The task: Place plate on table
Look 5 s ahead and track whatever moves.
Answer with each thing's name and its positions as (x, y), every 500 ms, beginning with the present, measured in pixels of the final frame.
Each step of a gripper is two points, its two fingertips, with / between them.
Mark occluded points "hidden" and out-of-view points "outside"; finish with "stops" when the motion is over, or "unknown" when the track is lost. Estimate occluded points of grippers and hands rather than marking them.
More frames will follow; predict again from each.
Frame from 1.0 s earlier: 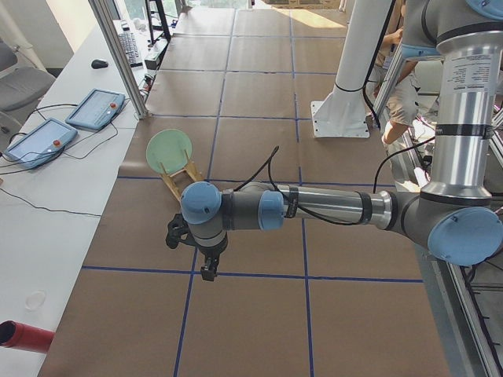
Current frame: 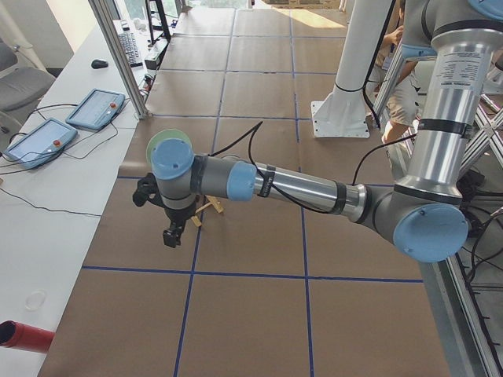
light green plate: (169, 152) (169, 152) (169, 152) (169, 152) (169, 152) (169, 150) (166, 137) (170, 127) (201, 131) (233, 136) (251, 141)
black robot gripper: (167, 244)/(174, 247) (162, 209)/(168, 214) (157, 173)/(162, 181) (156, 147)/(159, 156) (161, 145)/(164, 152) (165, 142)/(168, 146) (161, 122)/(164, 126) (164, 107)/(166, 110) (194, 115)/(196, 116) (224, 123)/(226, 122) (236, 126)/(238, 124)

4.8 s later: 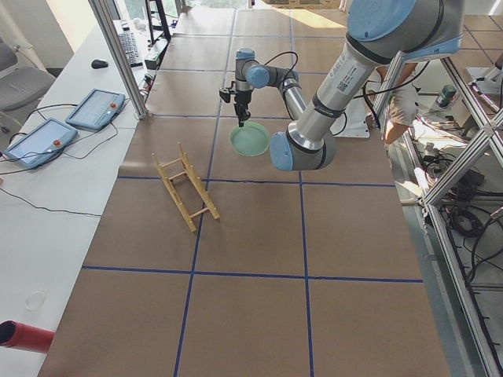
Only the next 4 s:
black robot gripper: (240, 127)/(242, 125) (231, 125)/(233, 122) (216, 128)/(219, 125) (152, 174)/(160, 179) (184, 227)/(191, 230) (214, 276)/(220, 276) (213, 283)/(220, 283) (213, 290)/(220, 290) (208, 291)/(215, 292)

